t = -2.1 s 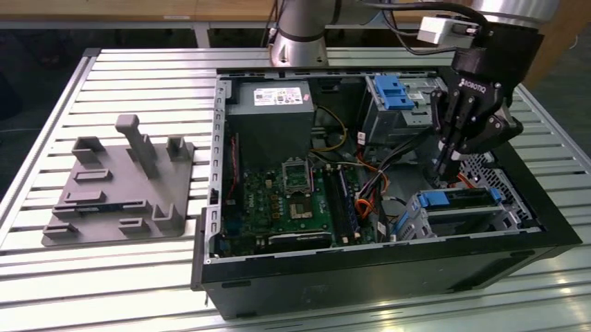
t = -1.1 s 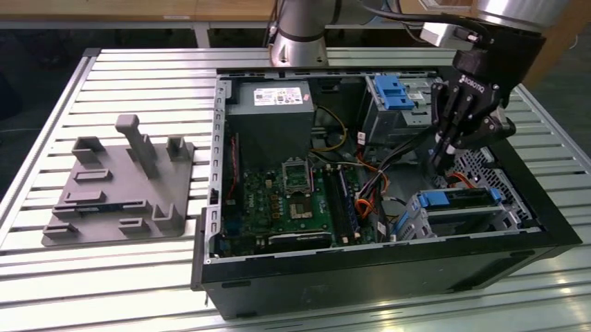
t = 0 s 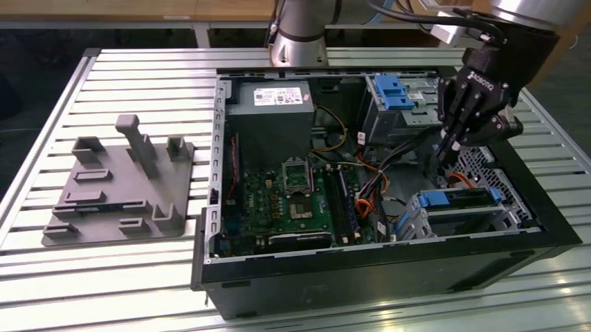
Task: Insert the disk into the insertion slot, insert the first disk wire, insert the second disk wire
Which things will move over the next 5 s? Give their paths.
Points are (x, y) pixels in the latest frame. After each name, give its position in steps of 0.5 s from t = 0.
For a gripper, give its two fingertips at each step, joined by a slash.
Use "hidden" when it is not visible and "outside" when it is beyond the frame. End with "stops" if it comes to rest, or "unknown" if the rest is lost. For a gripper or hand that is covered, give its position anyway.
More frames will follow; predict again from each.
gripper: (442, 159)/(444, 161) (446, 166)/(448, 168) (446, 167)/(448, 170) (443, 163)/(445, 165) (447, 165)/(449, 168) (454, 166)/(455, 169) stops

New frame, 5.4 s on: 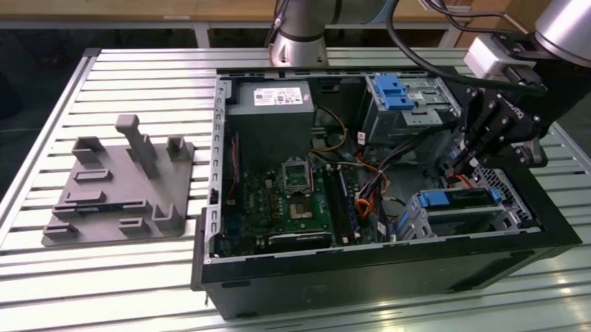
gripper: (459, 169)/(460, 171) (459, 175)/(460, 178) (459, 175)/(460, 178) (461, 178)/(463, 181) (462, 179)/(464, 182) (462, 179)/(464, 182) (462, 179)/(463, 182) (462, 179)/(463, 181) (463, 180)/(464, 183) stops

